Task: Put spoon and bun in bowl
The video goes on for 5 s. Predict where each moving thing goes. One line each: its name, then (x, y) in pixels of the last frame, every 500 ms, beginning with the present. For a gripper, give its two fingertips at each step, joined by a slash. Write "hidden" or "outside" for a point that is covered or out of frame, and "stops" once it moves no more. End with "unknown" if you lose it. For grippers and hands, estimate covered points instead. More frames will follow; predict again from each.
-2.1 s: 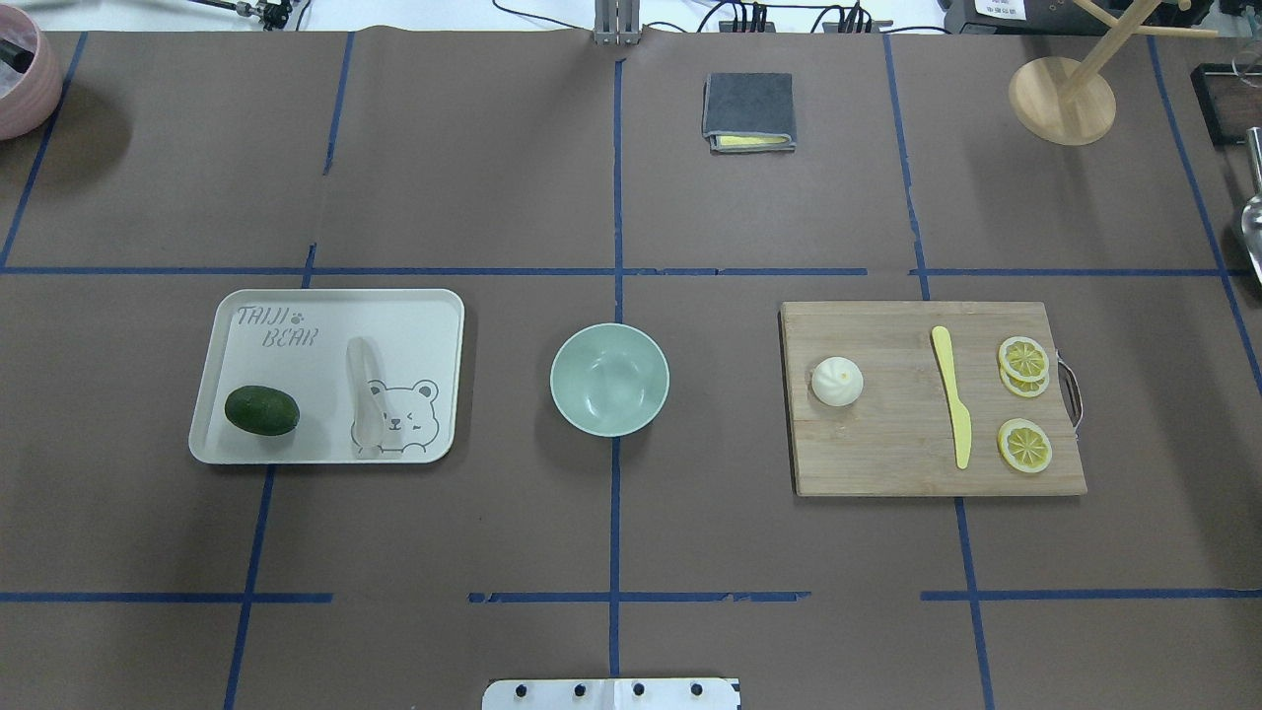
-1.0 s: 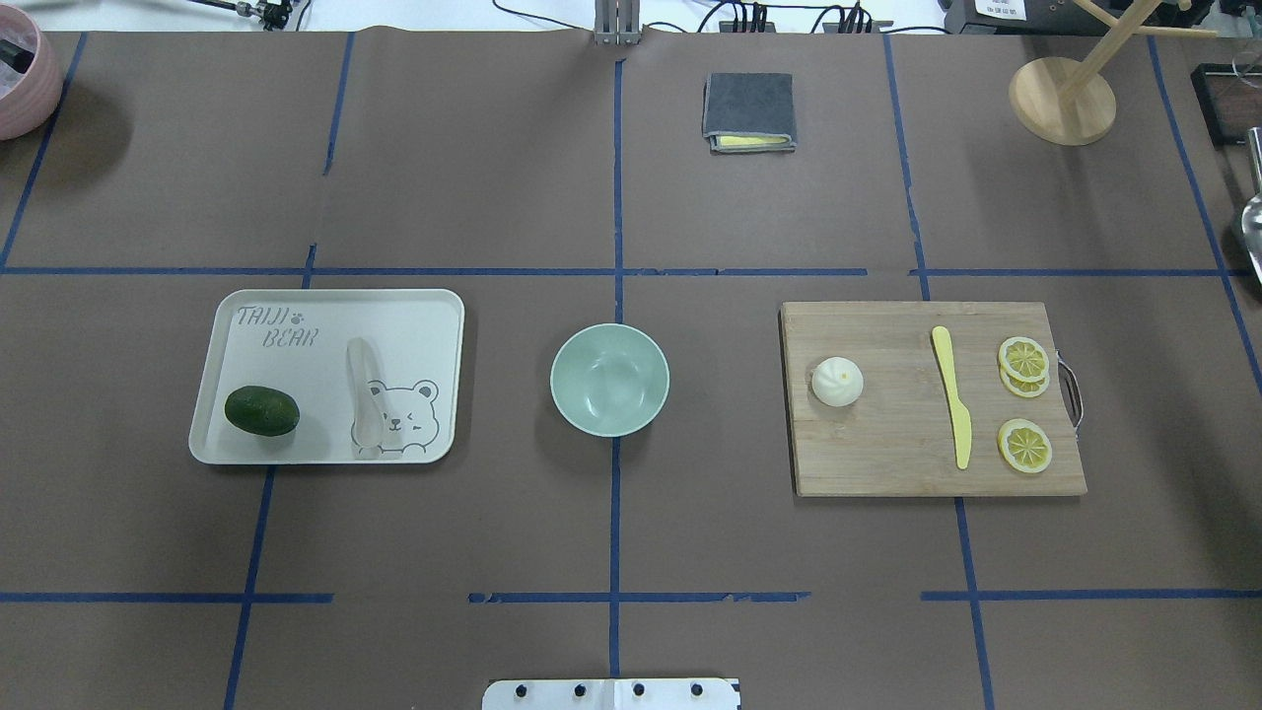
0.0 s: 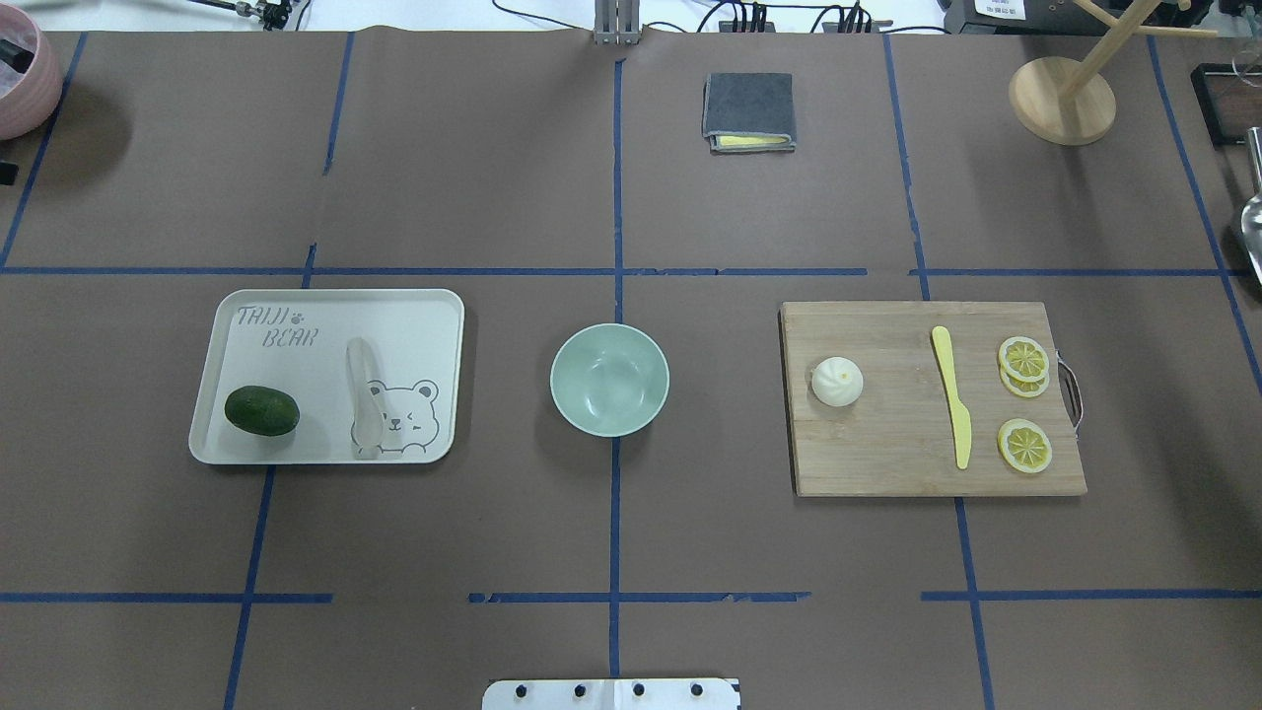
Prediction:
white soup spoon: (365, 396) (365, 396) (365, 396) (365, 396) (365, 396) (359, 395) (363, 391) (418, 376) (486, 359) (532, 363) (578, 367)
robot's left gripper: (28, 142)/(83, 178) (167, 224)/(233, 245) (272, 312)/(332, 309) (329, 357)/(373, 349) (342, 364)/(382, 357) (359, 359)/(374, 357) (364, 356)/(378, 354) (418, 336)/(432, 332) (515, 315)/(528, 309) (574, 331)/(587, 324) (571, 338)/(597, 325)

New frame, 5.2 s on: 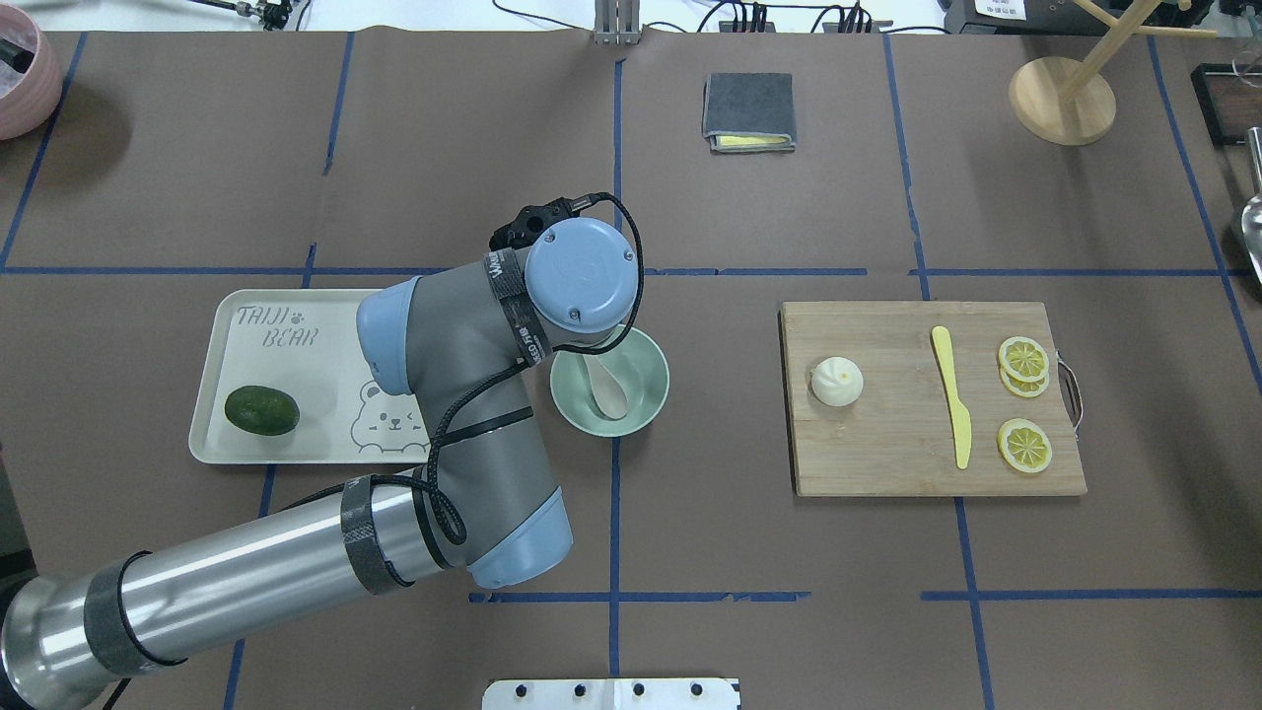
robot's left gripper: (552, 342)/(603, 323) (441, 293)/(522, 299) (213, 157)/(288, 199) outside outside outside stops
robot's right gripper: outside outside (1235, 211)/outside (1116, 197)/(1189, 186) (952, 254)/(1031, 239) (874, 334)/(956, 322) (841, 376)/(916, 361) (819, 375)/(887, 359) (808, 377)/(871, 361) (799, 374)/(853, 361) (806, 376)/(853, 364)

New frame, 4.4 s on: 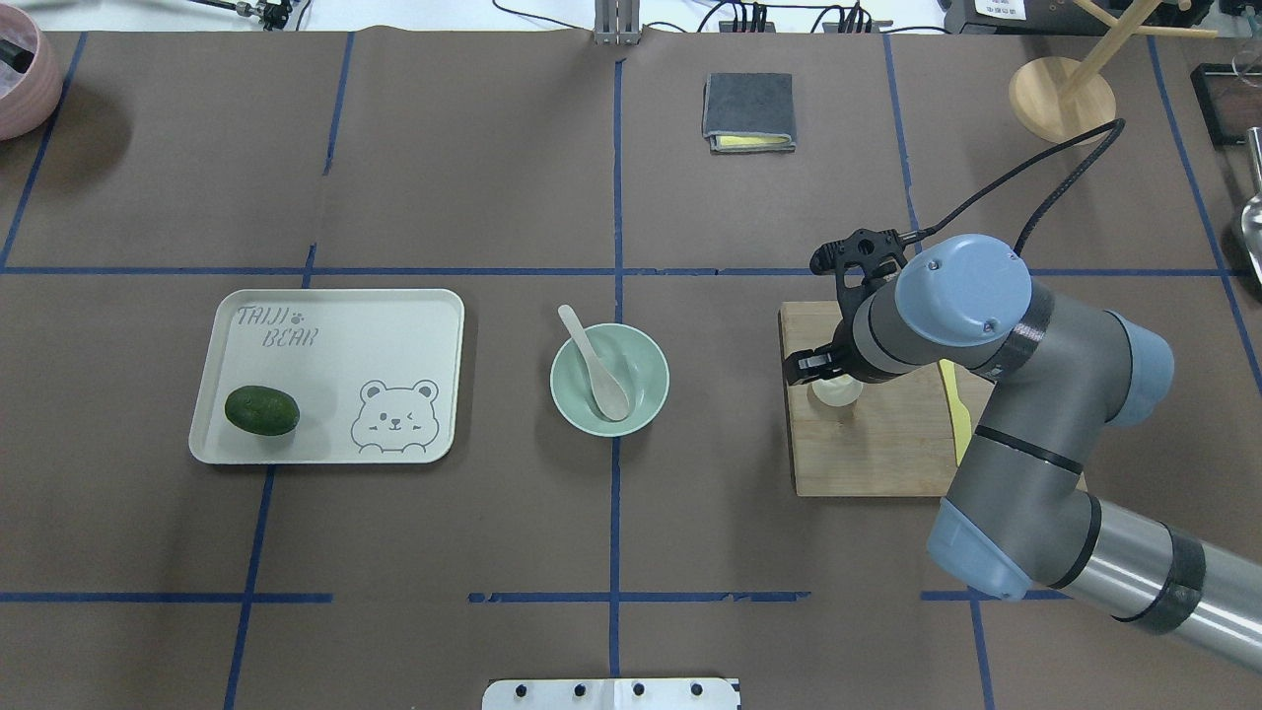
white steamed bun: (836, 381) (836, 381) (836, 381) (812, 377) (767, 366) (625, 383) stops
robot's right gripper: (798, 374)/(854, 360) (804, 375)/(854, 363) (815, 375)/(843, 368) (804, 366)/(810, 365) (711, 343)/(716, 342) (611, 359)/(615, 359) (602, 377)/(621, 377) (581, 363)/(649, 361) (751, 238)/(829, 225) (1106, 175)/(1177, 147) outside

